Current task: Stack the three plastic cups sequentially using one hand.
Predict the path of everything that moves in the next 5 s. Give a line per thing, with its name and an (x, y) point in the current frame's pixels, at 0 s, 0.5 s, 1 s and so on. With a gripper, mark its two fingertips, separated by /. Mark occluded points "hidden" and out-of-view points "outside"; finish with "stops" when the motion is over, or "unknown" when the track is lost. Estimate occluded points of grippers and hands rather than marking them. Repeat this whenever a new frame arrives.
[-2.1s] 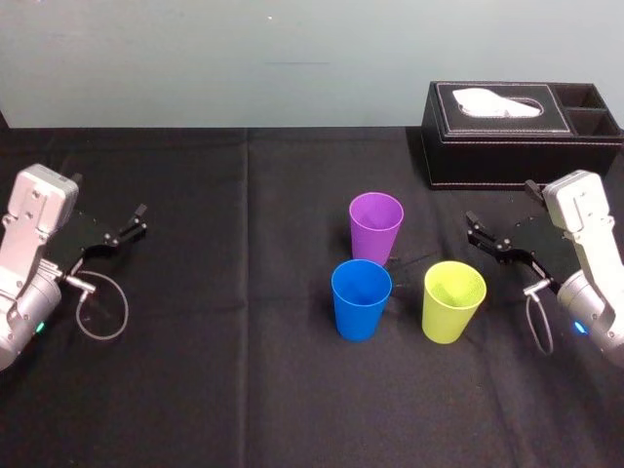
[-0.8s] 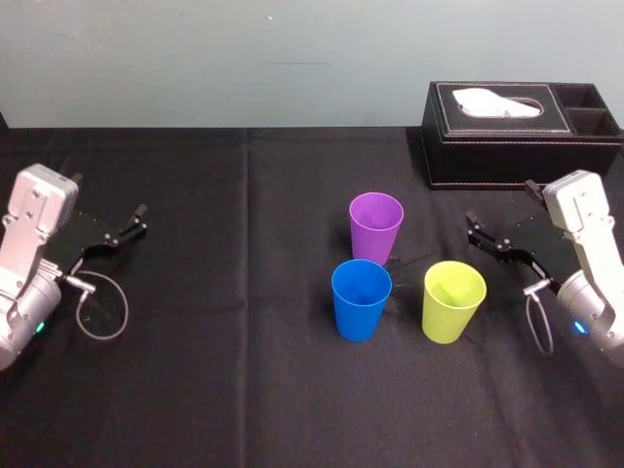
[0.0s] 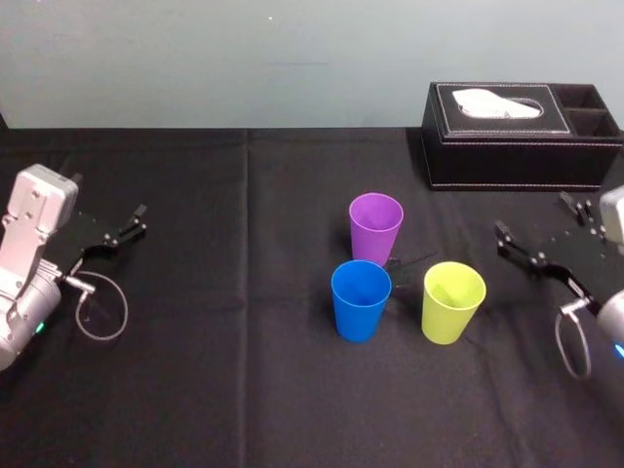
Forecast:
lime green plastic cup: (452, 301) (452, 301) (452, 301) (452, 301) (452, 301) (452, 299) (452, 297) (449, 286) (437, 242) (425, 197) (404, 166)
robot's right gripper: (498, 222)/(555, 197) (525, 295)/(583, 268) (493, 343)/(547, 311) (451, 338)/(503, 307) (435, 317)/(487, 287) (421, 304)/(471, 276) (415, 294)/(466, 267) (421, 291)/(460, 270) (426, 274)/(465, 253) (415, 201)/(453, 179) (369, 157)/(406, 135)

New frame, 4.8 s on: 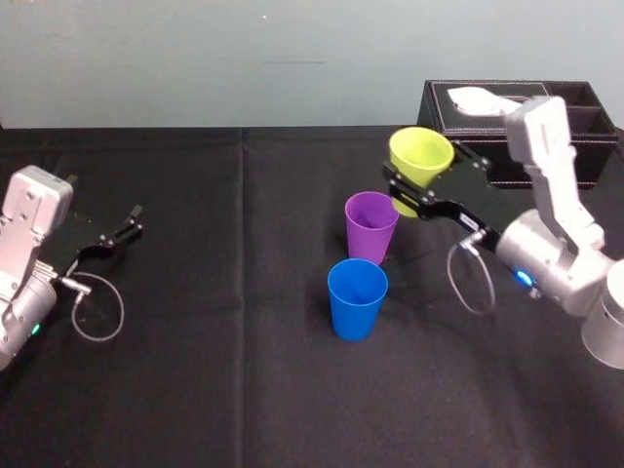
lime green plastic cup: (418, 170) (382, 161) (374, 169) (371, 179) (368, 191) (365, 200) (364, 204) (363, 210) (361, 215) stops
robot's right gripper: (390, 166)/(428, 144) (350, 156)/(387, 136) (344, 166)/(380, 146) (341, 176)/(377, 156) (336, 192)/(371, 172) (335, 200)/(369, 180) (334, 202)/(370, 181) (329, 205)/(375, 179) (333, 194)/(380, 167) (349, 180)/(399, 151) (394, 222)/(443, 189)

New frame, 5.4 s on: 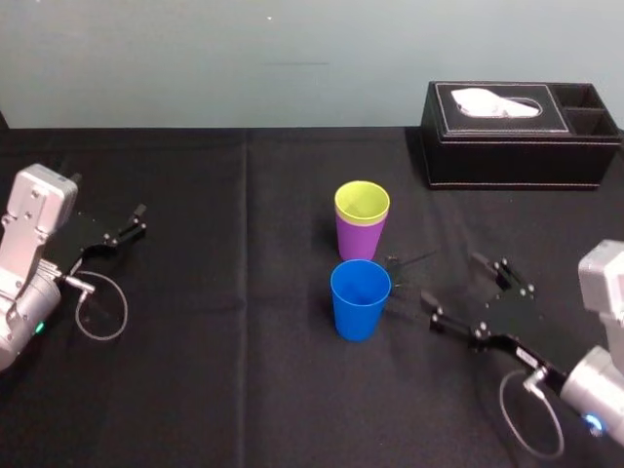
blue plastic cup: (360, 298) (360, 298) (360, 298) (360, 298) (359, 298) (357, 298) (358, 289) (362, 265) (366, 223) (370, 168) (371, 168)
robot's right gripper: (421, 297)/(468, 262) (388, 343)/(430, 303) (354, 331)/(396, 290) (338, 314)/(380, 275) (327, 303)/(369, 265) (324, 298)/(367, 260) (328, 294)/(363, 263) (331, 275)/(364, 246) (344, 185)/(379, 157) (342, 150)/(377, 125) (339, 159)/(373, 135)

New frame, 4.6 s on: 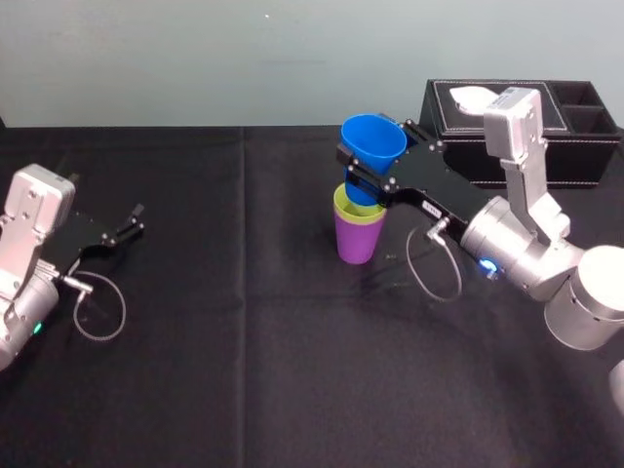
blue plastic cup: (371, 157) (371, 171) (371, 182) (370, 187) (367, 192) (364, 196) (363, 198) (365, 214) stops
robot's right gripper: (340, 149)/(375, 123) (340, 162)/(373, 137) (341, 174)/(374, 151) (339, 179)/(372, 156) (337, 181)/(370, 159) (333, 187)/(366, 165) (332, 189)/(365, 166) (328, 194)/(371, 164) (342, 174)/(388, 144) (382, 178)/(432, 150) (437, 208)/(492, 188)

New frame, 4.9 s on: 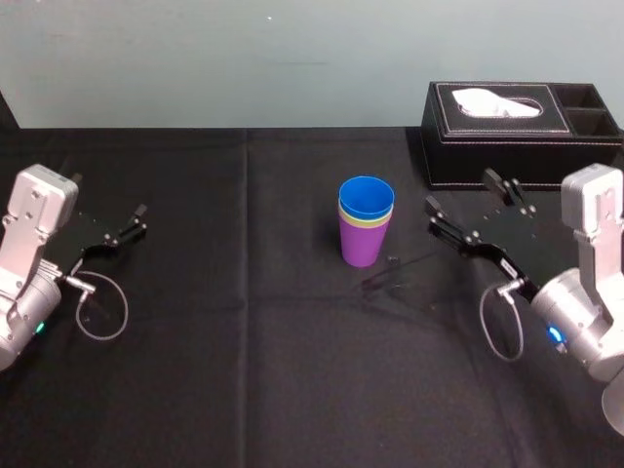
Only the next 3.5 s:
robot's right gripper: (430, 202)/(485, 179) (435, 227)/(491, 207) stops

